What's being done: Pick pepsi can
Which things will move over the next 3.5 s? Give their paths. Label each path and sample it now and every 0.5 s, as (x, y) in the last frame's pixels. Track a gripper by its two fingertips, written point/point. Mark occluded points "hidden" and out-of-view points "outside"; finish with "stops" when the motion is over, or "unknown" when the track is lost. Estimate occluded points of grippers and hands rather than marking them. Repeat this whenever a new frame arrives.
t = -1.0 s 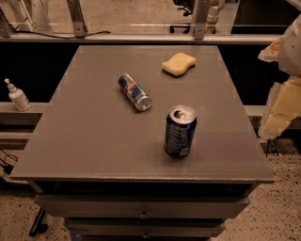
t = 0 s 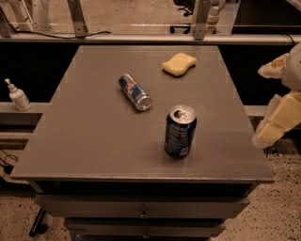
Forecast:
blue Pepsi can: (180, 131) (180, 131) (180, 131) (180, 131) (180, 132) (181, 129) (185, 122) (188, 117)
robot gripper: (255, 143)/(260, 72) (232, 147)/(243, 90) (211, 151)/(226, 97) (188, 157)/(206, 102) (171, 153)/(190, 110) (165, 144)/(184, 115) (171, 134)/(187, 108) (174, 127)/(190, 103)

